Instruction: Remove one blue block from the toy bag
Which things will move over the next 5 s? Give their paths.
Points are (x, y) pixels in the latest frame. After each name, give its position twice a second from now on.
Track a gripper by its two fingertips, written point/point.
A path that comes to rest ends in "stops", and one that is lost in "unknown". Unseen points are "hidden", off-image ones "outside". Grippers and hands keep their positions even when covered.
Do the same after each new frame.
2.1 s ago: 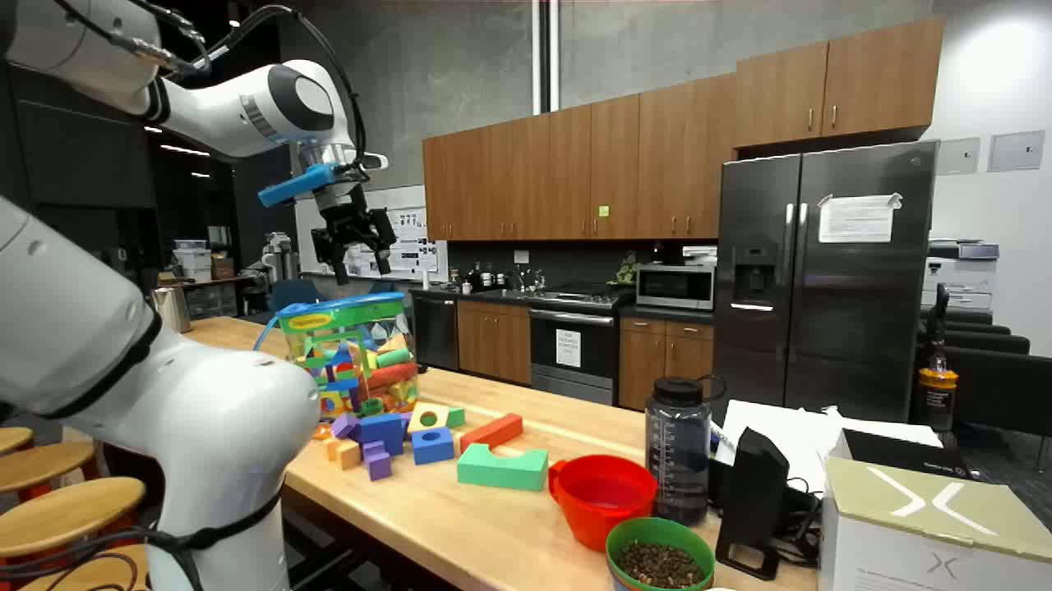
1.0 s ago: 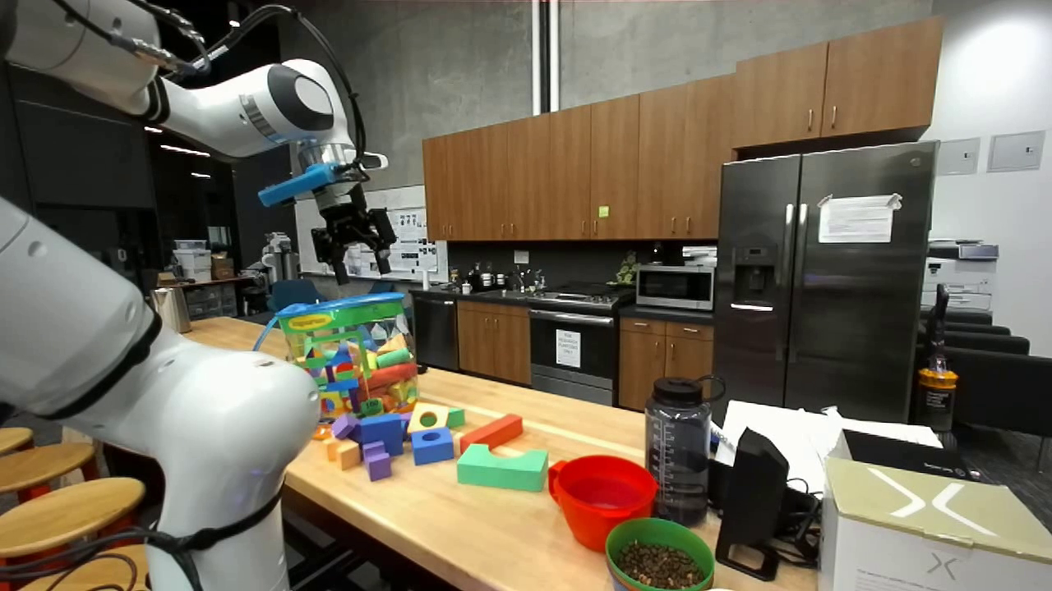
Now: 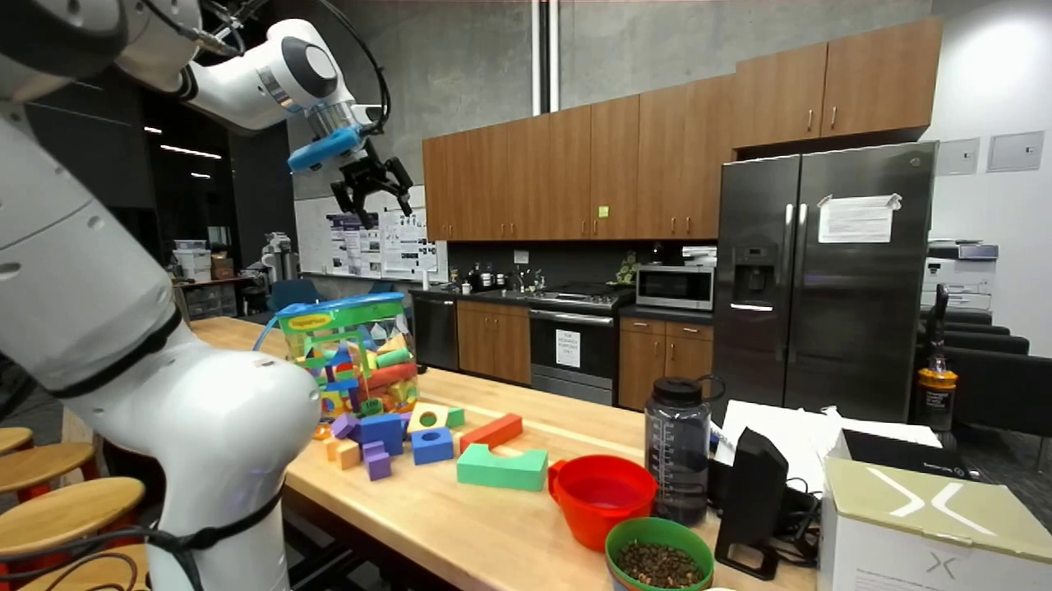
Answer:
gripper: (409, 217)/(373, 230) (362, 249)/(325, 253) (304, 297)/(263, 295) (297, 317)/(255, 316) (298, 317)/(256, 315) (301, 306)/(260, 304) (327, 295)/(288, 302) (337, 311)/(299, 322) (337, 311)/(299, 321) (346, 311)/(311, 323) (344, 320)/(309, 333)

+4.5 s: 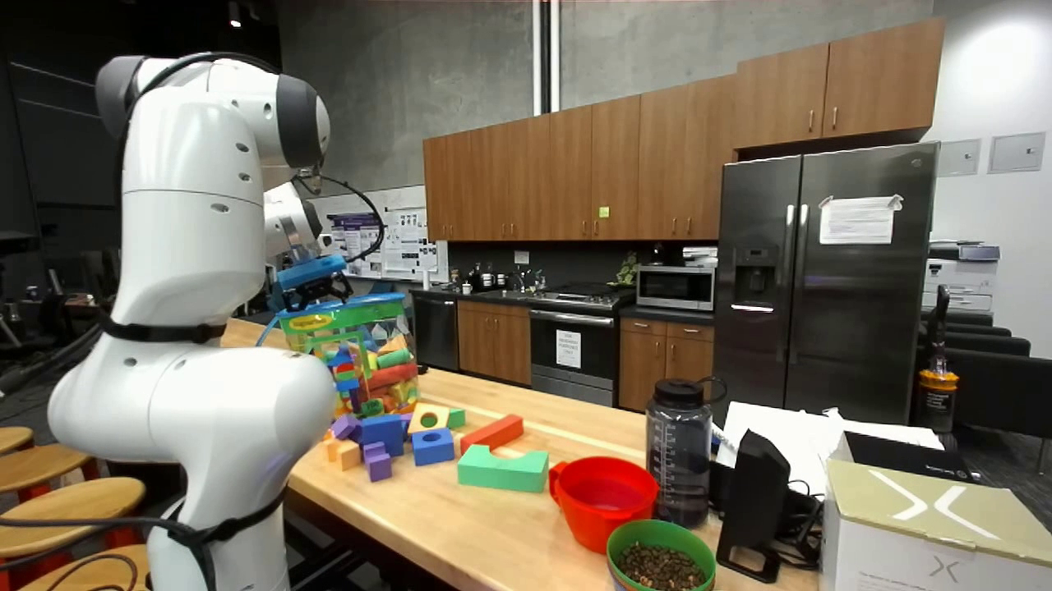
gripper: (346, 311)/(311, 324) (343, 321)/(309, 334) (340, 330)/(306, 342) (342, 335)/(307, 348) (349, 331)/(316, 344) (361, 334)/(331, 349) (361, 341)/(331, 357) (355, 355)/(323, 368) (343, 362)/(309, 371) (337, 364)/(322, 369) (345, 347)/(330, 351)

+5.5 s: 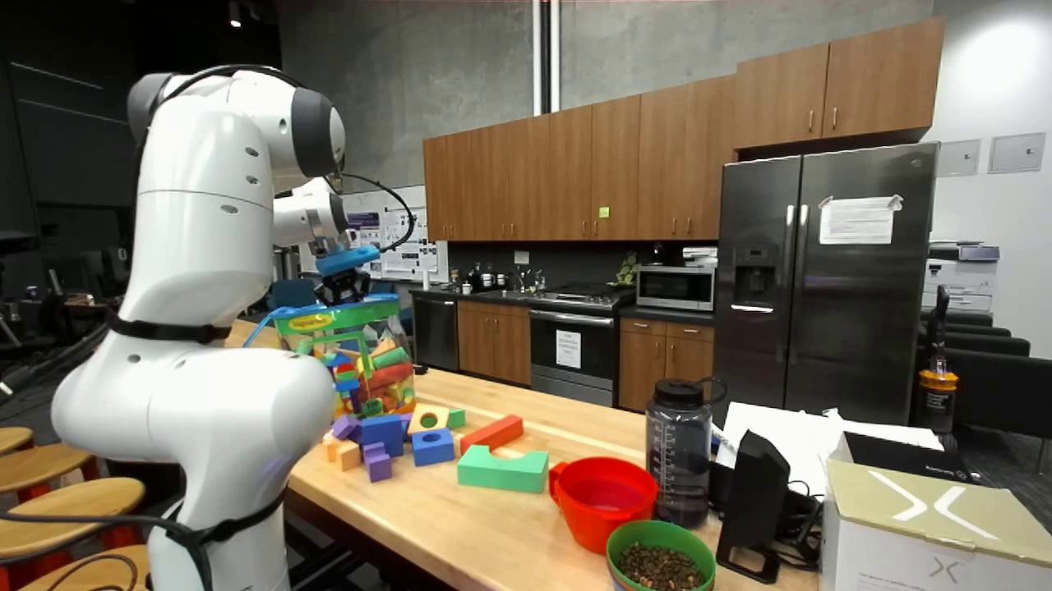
blue cylinder block: (357, 309) (365, 287) (373, 268) (375, 265) (371, 293) (366, 321) (379, 325) (397, 322) (406, 328) (390, 352) (367, 379)
gripper: (360, 313)/(345, 318) (371, 292)/(357, 298) (387, 268)/(373, 275) (389, 268)/(373, 276) (383, 298)/(368, 308) (381, 323)/(366, 334) (385, 343)/(370, 353) (415, 323)/(402, 335) (423, 323)/(410, 336) (408, 347)/(395, 359) (373, 383)/(357, 392)

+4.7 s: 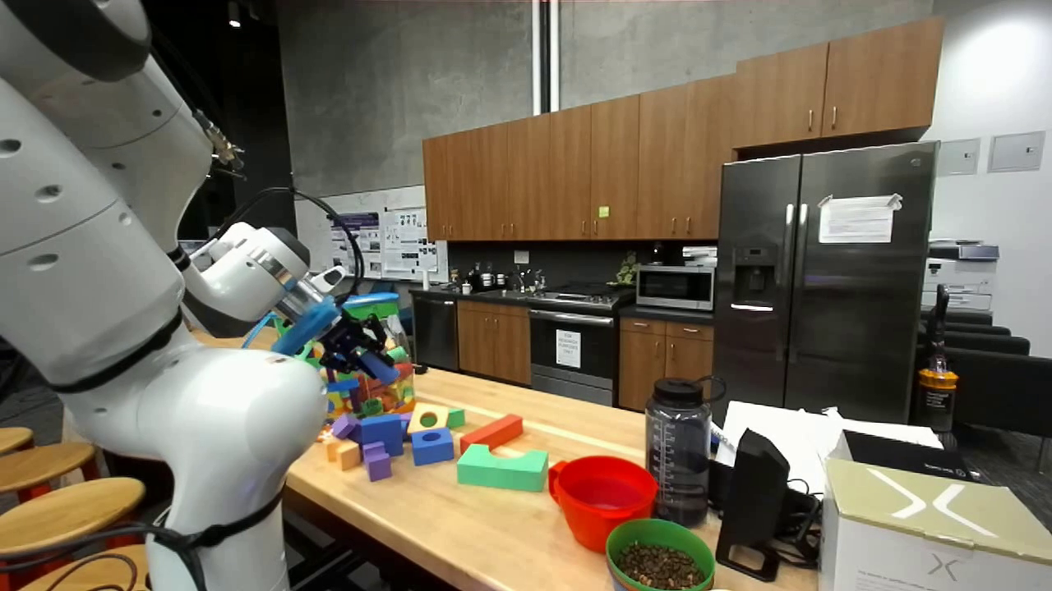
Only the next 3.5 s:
blue cylinder block: (376, 366) (358, 391) (375, 387) (387, 385) (388, 396) (392, 406) (394, 413) (395, 420)
gripper: (393, 363)/(379, 375) (371, 391)/(355, 398) (397, 381)/(382, 389) (401, 385)/(386, 393) (401, 389)/(380, 400) (403, 388)/(369, 404) (401, 377)/(366, 392) (397, 307)/(361, 323)

